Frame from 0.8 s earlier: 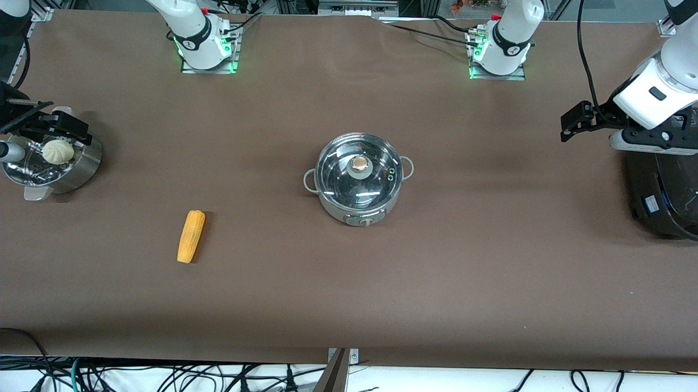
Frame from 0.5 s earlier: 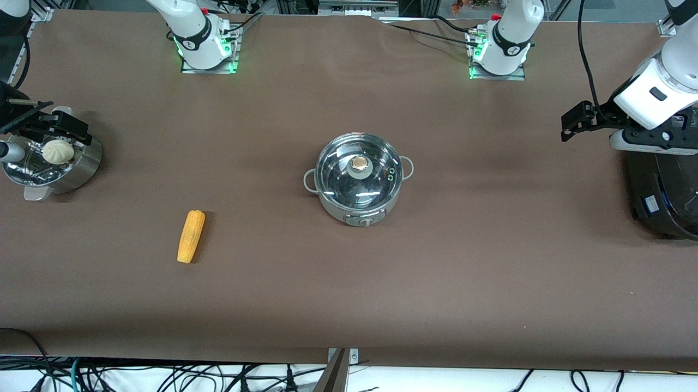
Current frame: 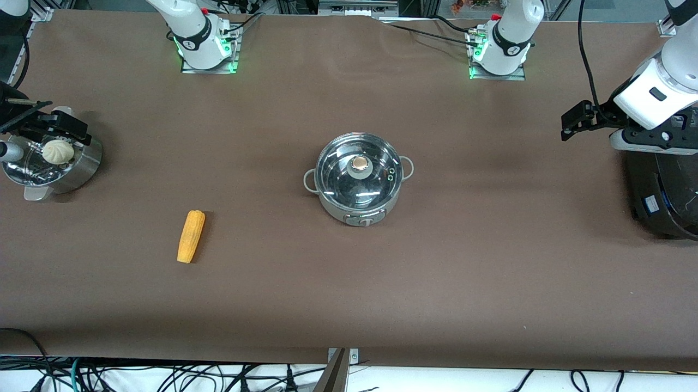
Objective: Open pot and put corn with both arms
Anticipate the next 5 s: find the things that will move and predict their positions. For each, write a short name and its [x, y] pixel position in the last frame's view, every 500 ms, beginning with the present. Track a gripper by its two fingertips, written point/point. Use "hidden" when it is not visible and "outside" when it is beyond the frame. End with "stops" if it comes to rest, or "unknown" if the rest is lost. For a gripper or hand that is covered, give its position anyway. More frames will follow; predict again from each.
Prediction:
yellow corn cob: [191, 236] [191, 236] [191, 236] [191, 236] [191, 236] [191, 236] [191, 236] [191, 236] [187, 228] [181, 209] [264, 179]
glass pot lid with knob: [359, 171] [359, 171] [359, 171] [359, 171] [359, 171] [359, 171] [359, 171] [359, 171] [359, 171] [396, 171] [467, 193]
robot's left gripper: [564, 136]/[608, 140] [563, 138]/[607, 142] [562, 138]/[606, 142] [562, 138]/[606, 142] [552, 136]/[596, 142] [429, 136]/[468, 141] [351, 165]/[384, 162] [348, 168]/[376, 166] [351, 168]/[368, 167] [365, 159]/[383, 157] [490, 192]/[510, 195]
robot's right gripper: [43, 139]/[87, 141] [43, 139]/[87, 141] [43, 139]/[87, 141] [45, 141]/[89, 143] [63, 151]/[105, 152] [136, 206]/[167, 208] [176, 227]/[203, 230] [184, 233]/[205, 235] [187, 227]/[200, 228] [172, 202]/[183, 202] [264, 177]/[275, 179]

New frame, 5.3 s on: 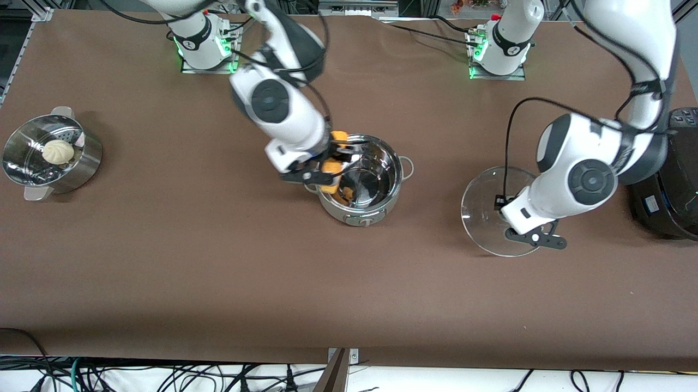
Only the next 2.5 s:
yellow corn cob: [334, 161] [357, 175] [357, 181] [367, 178] [373, 177] [374, 176]
glass pot lid with knob: [505, 211] [481, 212] stops
robot's left gripper: [502, 209]/[521, 212] [484, 208]/[508, 213] [532, 160]/[574, 166] [570, 159]/[616, 162] [566, 139]/[609, 139] [561, 139]/[604, 138]
robot's right gripper: [328, 161]/[339, 162] [353, 174]/[363, 174] [348, 179]/[367, 180] [301, 163]/[336, 165] [90, 176]/[132, 175] [46, 163]/[92, 166]

